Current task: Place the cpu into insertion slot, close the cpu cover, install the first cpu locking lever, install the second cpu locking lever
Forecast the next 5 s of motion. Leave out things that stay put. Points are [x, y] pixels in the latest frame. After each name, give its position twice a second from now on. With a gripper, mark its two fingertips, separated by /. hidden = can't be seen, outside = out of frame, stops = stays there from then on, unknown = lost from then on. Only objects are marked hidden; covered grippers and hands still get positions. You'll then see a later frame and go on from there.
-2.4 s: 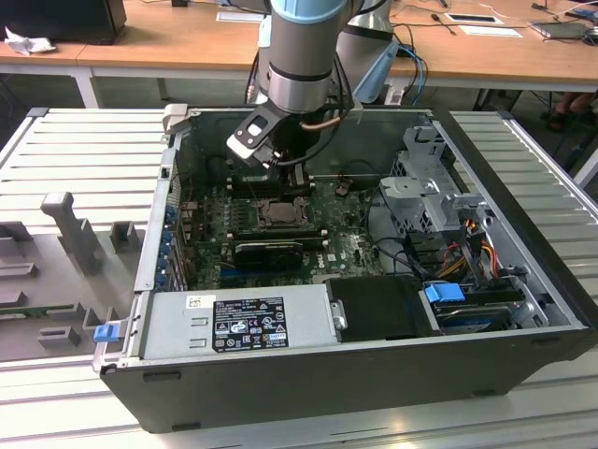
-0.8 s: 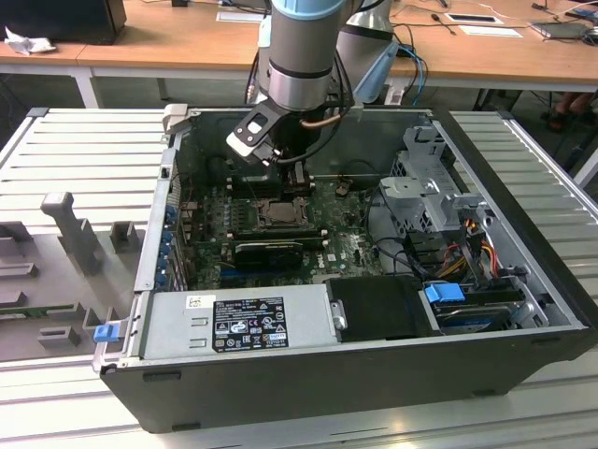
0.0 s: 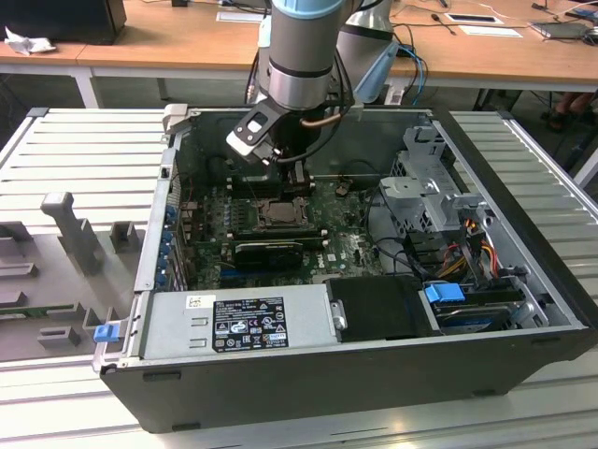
gripper: [286, 200]/[286, 200] [286, 199]/[286, 199] [286, 199]/[286, 198] [286, 197]/[286, 197] [287, 195]/[286, 195] [287, 194]/[287, 193] [287, 192]/[287, 191] [287, 189]/[287, 188] stops

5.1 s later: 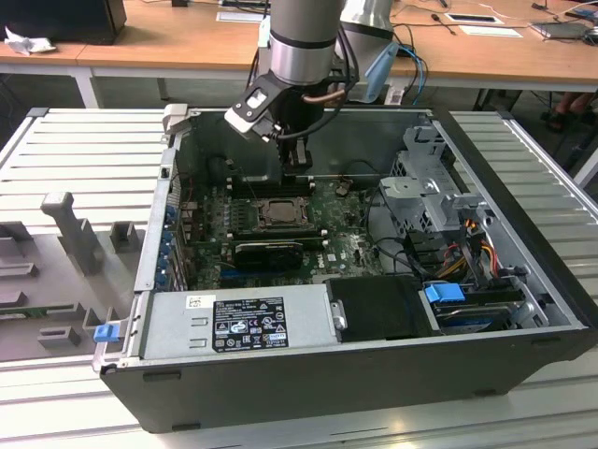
gripper: [287, 185]/[287, 185] [287, 184]/[287, 183] [288, 182]/[287, 181] [288, 176]/[288, 175] [288, 172]/[288, 172] stops

